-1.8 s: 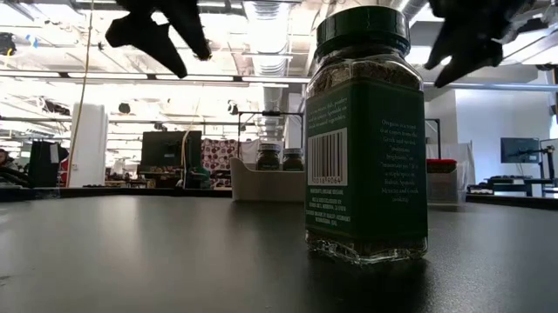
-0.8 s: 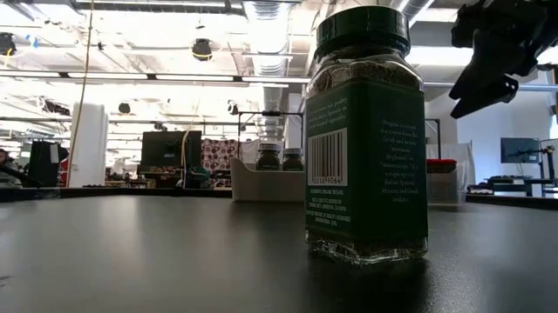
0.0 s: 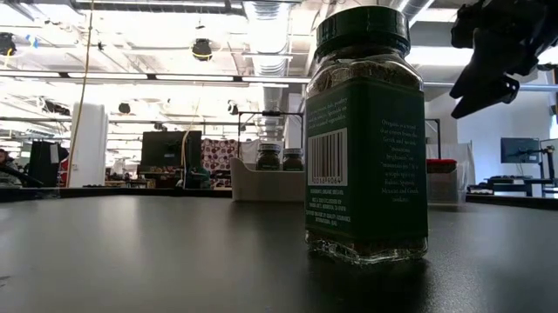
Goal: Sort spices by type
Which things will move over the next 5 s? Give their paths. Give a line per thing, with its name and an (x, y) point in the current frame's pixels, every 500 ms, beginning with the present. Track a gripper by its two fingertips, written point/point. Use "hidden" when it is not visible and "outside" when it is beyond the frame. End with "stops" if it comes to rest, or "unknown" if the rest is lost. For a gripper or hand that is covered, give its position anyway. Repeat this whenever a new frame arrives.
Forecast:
robot's right gripper: (435, 120)/(439, 139) (436, 120)/(439, 140) (436, 120)/(440, 140) (436, 120)/(439, 140) (434, 118)/(438, 138) (431, 115)/(439, 138) (429, 114)/(441, 140) stops

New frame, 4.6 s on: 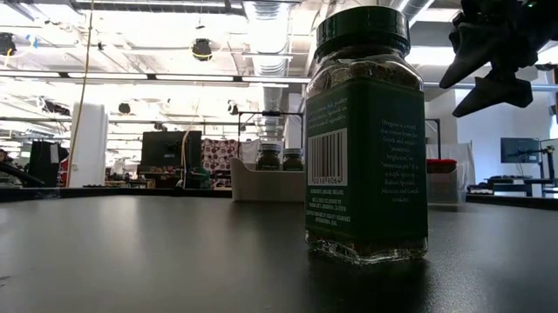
spice jar with yellow label: hidden hidden hidden (272, 97) (278, 150) (288, 156) (303, 160) (315, 163) stops
robot's left gripper: outside outside (119, 83)/(130, 67) (266, 84)/(272, 68) (253, 138)/(251, 130) (261, 140)/(261, 133) (274, 142)/(278, 133) (260, 124)/(265, 111) (232, 73)/(237, 70) (173, 101)/(169, 78) (127, 99)/(118, 72)
robot's right gripper: (426, 110)/(440, 139) (425, 114)/(439, 142) (442, 130)/(450, 155) (444, 118)/(452, 147) (434, 118)/(448, 148) (431, 120)/(446, 149) (431, 120)/(446, 149) (432, 121)/(446, 149) (433, 117)/(443, 145) (386, 60)/(384, 92) (310, 84)/(314, 97)

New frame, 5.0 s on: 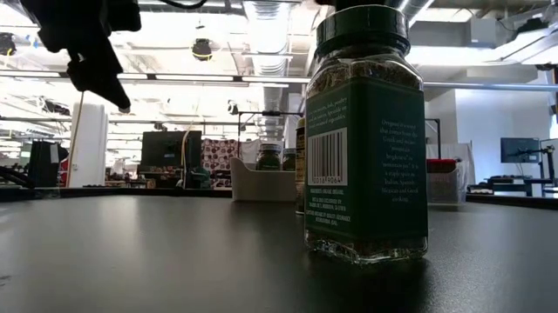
robot's left gripper: (127, 99)/(118, 72) (121, 105)/(110, 80) (112, 113)/(91, 97) (109, 115)/(85, 100) (109, 115)/(84, 101) (109, 116)/(84, 101) (110, 115)/(86, 101) (108, 116)/(82, 104) stops
robot's right gripper: (310, 84)/(314, 97) (287, 99)/(317, 117) (305, 103)/(335, 120) (394, 75)/(442, 89) (292, 100)/(343, 124) (281, 97)/(327, 111) (284, 111)/(328, 119) (278, 131)/(322, 139) (280, 152)/(324, 158) (280, 153)/(325, 159) (283, 149)/(326, 156)

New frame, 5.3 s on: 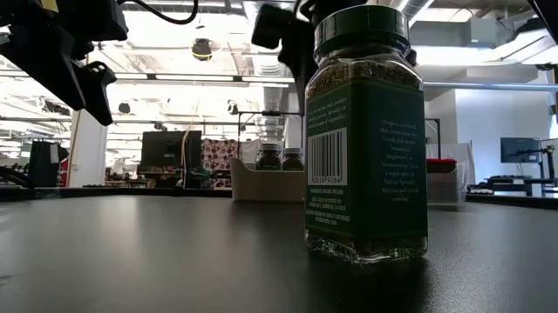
robot's left gripper: (108, 117)/(82, 104) (111, 114)/(86, 101) (105, 117)/(94, 98) (105, 117)/(96, 98) (106, 117)/(98, 98) (107, 117)/(99, 99) (115, 116)/(110, 100) stops
robot's right gripper: (292, 132)/(336, 144) (440, 121)/(425, 138) outside/(537, 40) outside outside outside outside outside outside outside outside

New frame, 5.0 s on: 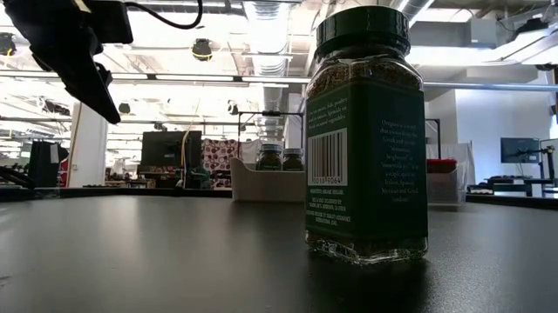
robot's left gripper: (117, 115)/(107, 101) (117, 115)/(107, 101) (117, 115)/(107, 101) (117, 115)/(107, 101) (117, 115)/(107, 101) (117, 115)/(107, 101) (117, 115)/(108, 101) (117, 115)/(108, 101) (117, 115)/(107, 101) (117, 115)/(107, 102) (118, 99)/(96, 93)
robot's right gripper: outside outside outside outside outside outside outside outside outside outside/(377, 21) (317, 8)/(319, 49)

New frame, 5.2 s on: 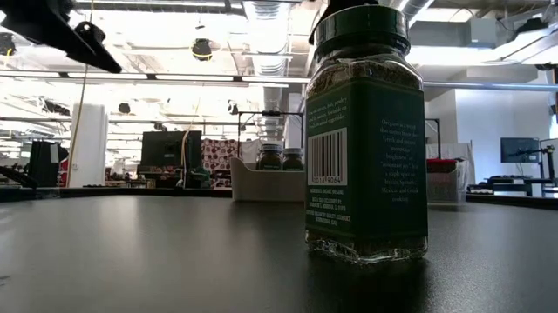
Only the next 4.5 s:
robot's left gripper: (119, 67)/(94, 56) (116, 30)/(73, 6) (132, 65)/(95, 45) (142, 67)/(113, 46) (147, 92)/(128, 76) (146, 96)/(127, 78) stops
robot's right gripper: (296, 24)/(303, 65) outside/(285, 38) outside/(281, 33) outside/(281, 32) outside/(281, 32) (290, 7)/(279, 30) (345, 15)/outside (378, 28)/outside (359, 29)/outside (361, 17)/outside

